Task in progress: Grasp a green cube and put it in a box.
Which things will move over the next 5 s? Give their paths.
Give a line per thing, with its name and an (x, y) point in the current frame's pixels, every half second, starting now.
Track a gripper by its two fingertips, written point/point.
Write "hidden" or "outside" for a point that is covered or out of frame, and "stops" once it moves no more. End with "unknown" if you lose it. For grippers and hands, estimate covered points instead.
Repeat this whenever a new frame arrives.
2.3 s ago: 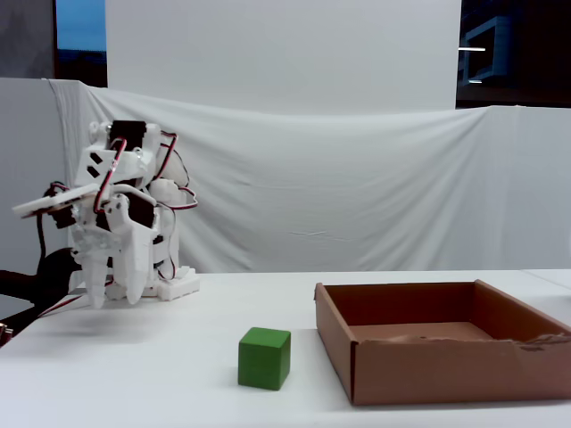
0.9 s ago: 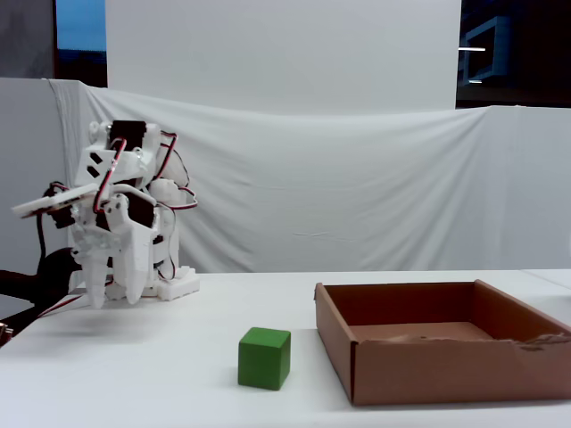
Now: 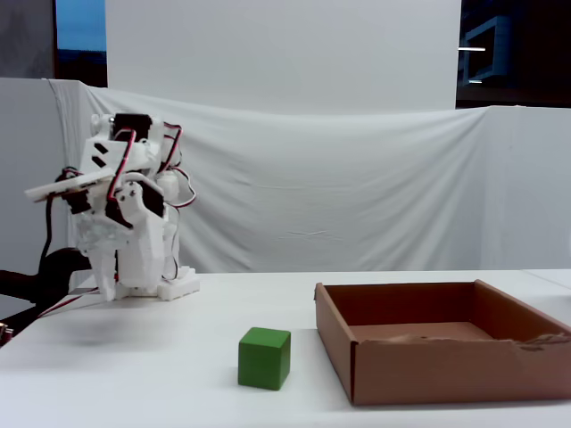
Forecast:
white robot gripper: (110, 299)/(150, 291) (150, 266)/(204, 254) (186, 276)/(236, 265) (201, 293)/(262, 286) (213, 310)/(286, 306) (223, 329)/(305, 327) (233, 344)/(316, 345) (233, 347)/(301, 352) (238, 351)/(304, 355) (240, 356)/(295, 360) (240, 356)/(292, 360)

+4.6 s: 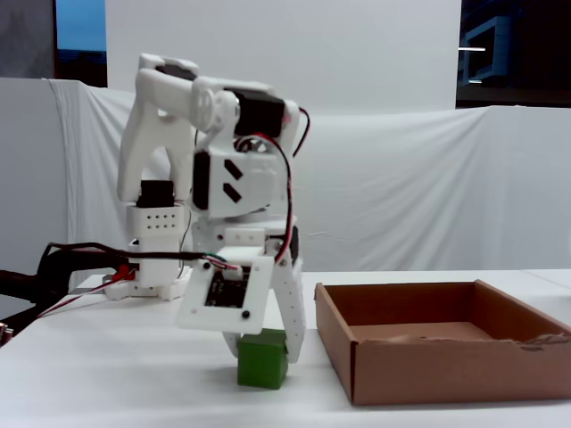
green cube: (262, 358) (262, 357) (272, 332) (301, 292) (332, 284) (363, 276) (374, 285) (372, 305) (371, 315) stops
white robot gripper: (240, 358)/(293, 361) (239, 356)/(292, 359) (249, 332)/(301, 333) (278, 296)/(328, 291) (311, 290)/(357, 282) (344, 283)/(386, 272) (355, 290)/(396, 280) (352, 307)/(393, 298) (352, 313)/(394, 306) (354, 312)/(396, 306) (332, 294)/(377, 287)

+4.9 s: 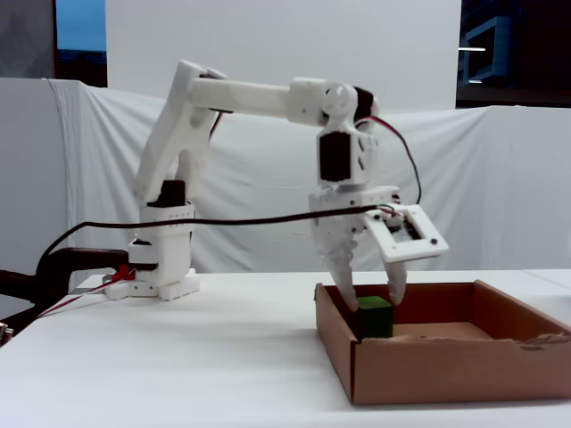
white robot gripper: (354, 309)/(397, 303) (242, 234)/(294, 223) (149, 270)/(189, 262) (105, 300)/(131, 293) (95, 305)/(117, 297) stops

